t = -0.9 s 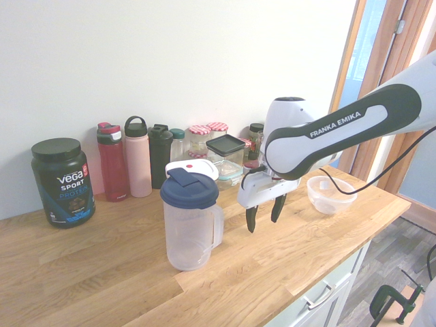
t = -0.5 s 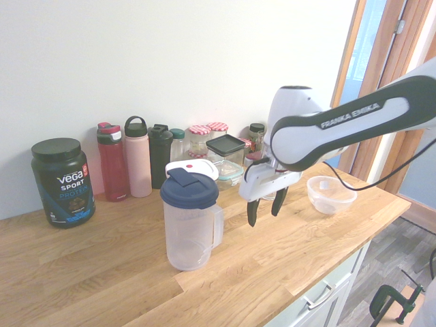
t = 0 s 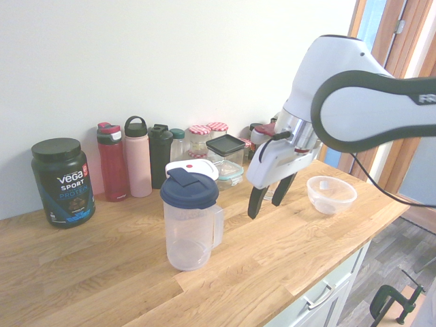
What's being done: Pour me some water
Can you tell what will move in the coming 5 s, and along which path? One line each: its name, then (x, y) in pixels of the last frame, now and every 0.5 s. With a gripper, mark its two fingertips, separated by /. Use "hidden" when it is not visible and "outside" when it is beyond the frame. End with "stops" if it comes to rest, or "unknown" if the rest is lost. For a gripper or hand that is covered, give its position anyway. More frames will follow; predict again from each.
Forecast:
clear pitcher with blue lid: (191, 219) (191, 219) (191, 219) (191, 219) (189, 220) (198, 217) (250, 193) (299, 168) (319, 149) (326, 137) (316, 140)
robot gripper: (252, 218)/(275, 206) (213, 241)/(241, 223) (200, 238)/(228, 223) (202, 235)/(223, 221) (204, 235)/(218, 224) (214, 229)/(226, 219) (270, 199)/(278, 192) (323, 169)/(329, 164) (341, 146)/(345, 143) (347, 131)/(350, 128) (335, 132)/(337, 128)

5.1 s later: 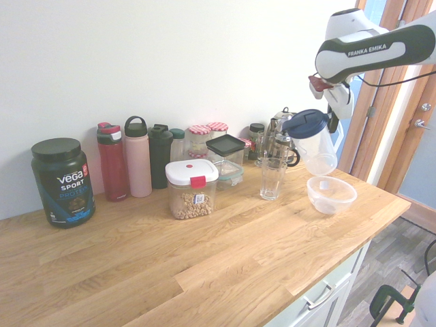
clear pitcher with blue lid: (313, 142) (311, 146) (313, 149) (308, 155) (305, 154) (297, 157) (305, 137) (284, 151) (251, 180) (218, 209) (210, 217)
clear drinking glass: (272, 178) (272, 178) (272, 178) (272, 178) (271, 178) (263, 178) (261, 178) (261, 178) (261, 178) (261, 178) hidden
robot gripper: (332, 133)/(334, 129) (330, 138)/(332, 134) (331, 141)/(333, 137) (325, 150)/(327, 146) (322, 150)/(324, 146) (314, 152)/(317, 148) (324, 131)/(326, 127) (303, 149)/(307, 145) (271, 185)/(277, 179) (238, 220)/(247, 214) (232, 230)/(244, 221)

